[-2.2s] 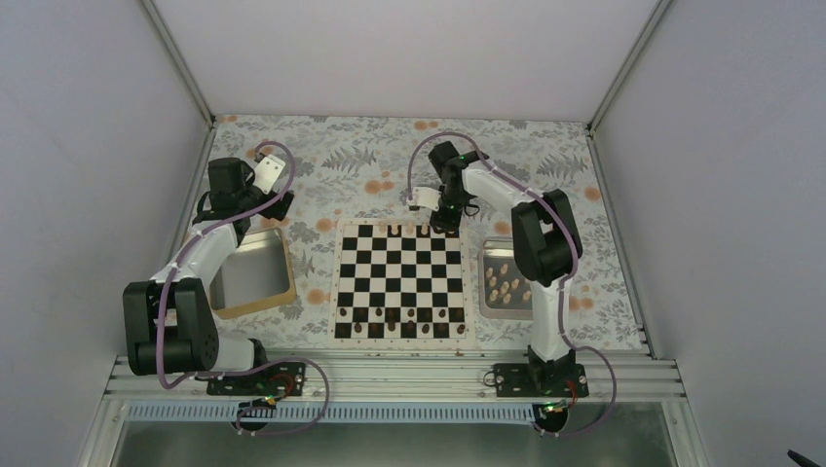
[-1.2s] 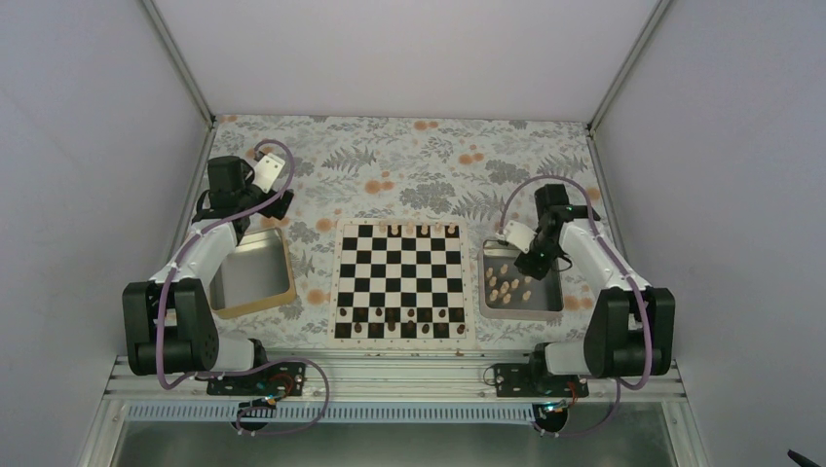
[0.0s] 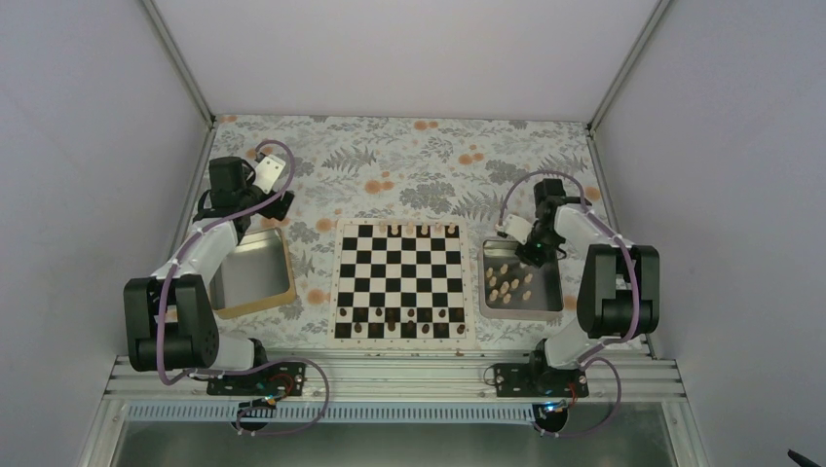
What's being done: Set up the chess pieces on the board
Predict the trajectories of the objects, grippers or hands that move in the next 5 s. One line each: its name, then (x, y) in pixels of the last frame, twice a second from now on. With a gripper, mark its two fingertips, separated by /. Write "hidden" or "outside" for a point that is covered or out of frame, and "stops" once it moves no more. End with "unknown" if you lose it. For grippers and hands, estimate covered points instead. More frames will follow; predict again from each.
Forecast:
robot's right gripper: (523, 261)/(526, 257) (518, 234)/(520, 231) (473, 228)/(474, 226) (453, 233)/(453, 230) (450, 236)/(451, 232) (450, 239)/(452, 233) (460, 248)/(462, 240) (452, 267)/(454, 260) (449, 262)/(451, 254) (451, 264)/(454, 255) (460, 260)/(464, 248)

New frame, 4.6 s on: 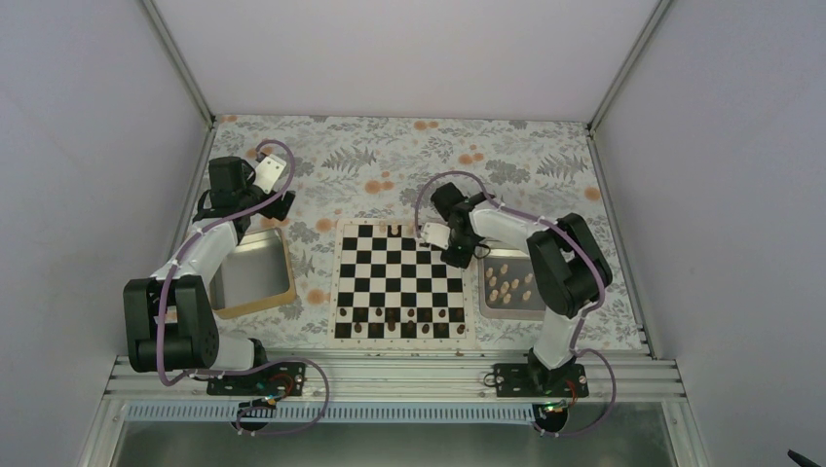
robot's right gripper: (453, 263)/(456, 255) (464, 261)/(468, 248) (469, 266)/(471, 253) (469, 262)/(470, 258) (464, 252)/(465, 249) (487, 233)/(489, 230) (504, 243)/(507, 239) (505, 245)/(512, 235) (507, 249)/(514, 236) (507, 270)/(513, 260) (502, 272)/(509, 263)

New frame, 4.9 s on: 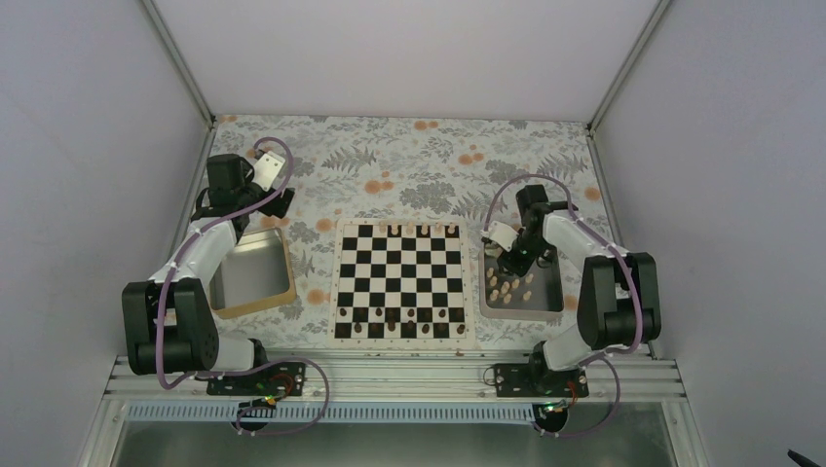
robot's right gripper: (502, 272)/(508, 263) (504, 269)/(506, 266) (504, 247)/(505, 245) (463, 239)/(464, 237) (452, 241)/(453, 238) (451, 243)/(453, 239) (457, 243)/(461, 232) (502, 259)/(510, 246) (506, 289)/(514, 276) (503, 290)/(511, 278) (502, 281)/(510, 269)

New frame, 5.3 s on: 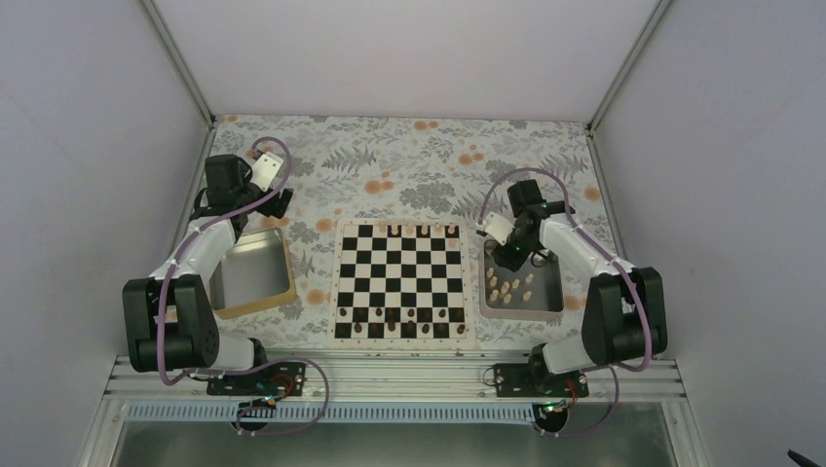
robot's right gripper: (498, 263)/(507, 252) (495, 256)/(504, 246) (495, 253)/(501, 245) (495, 253)/(501, 245) (494, 259)/(502, 251) (492, 254)/(499, 248) (497, 247)/(504, 243) (497, 248)/(504, 244) (498, 246)/(500, 244) (497, 252)/(499, 251) (502, 254)/(504, 252)

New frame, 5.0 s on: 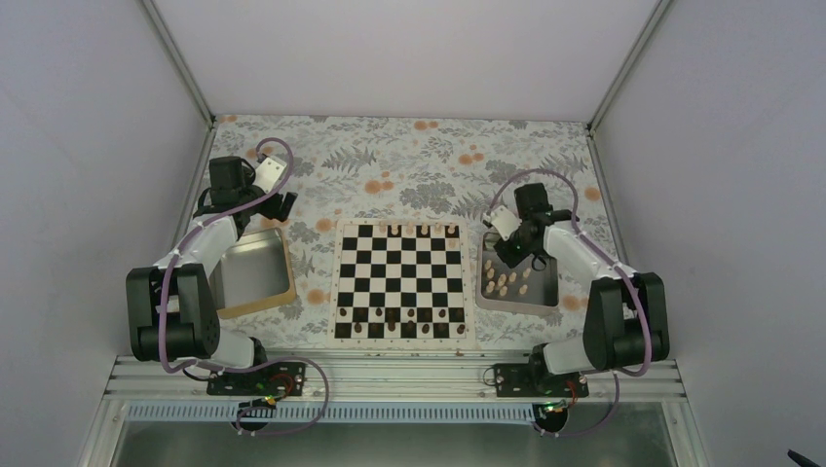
robot's right gripper: (502, 252)/(503, 251) (473, 223)/(475, 221) (440, 238)/(441, 235) (437, 243)/(439, 240) (437, 242)/(439, 239) (437, 246)/(441, 239) (459, 222)/(466, 213) (496, 267)/(504, 256) (486, 272)/(493, 262) (486, 261)/(491, 255) (489, 257)/(491, 255)

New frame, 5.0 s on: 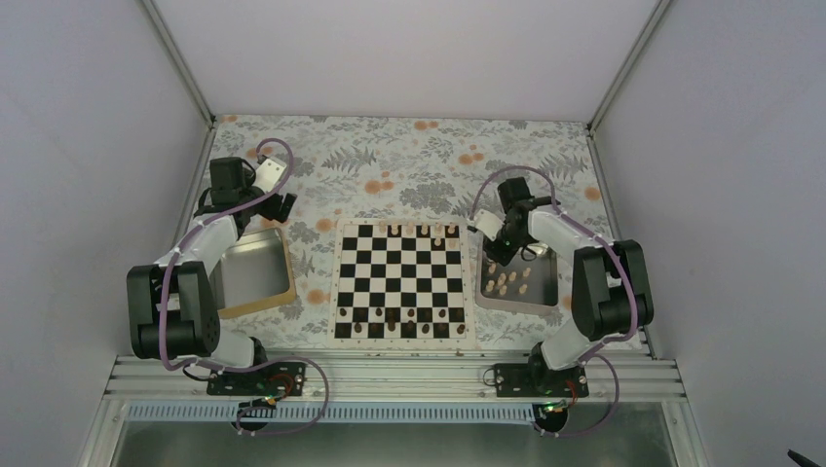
robot's right gripper: (490, 256)/(492, 254) (485, 225)/(486, 223) (435, 236)/(436, 233) (423, 241)/(424, 238) (421, 241)/(422, 238) (420, 245)/(424, 236) (446, 218)/(453, 205) (495, 263)/(504, 251) (491, 270)/(499, 259) (492, 268)/(495, 264) (491, 244)/(492, 242)

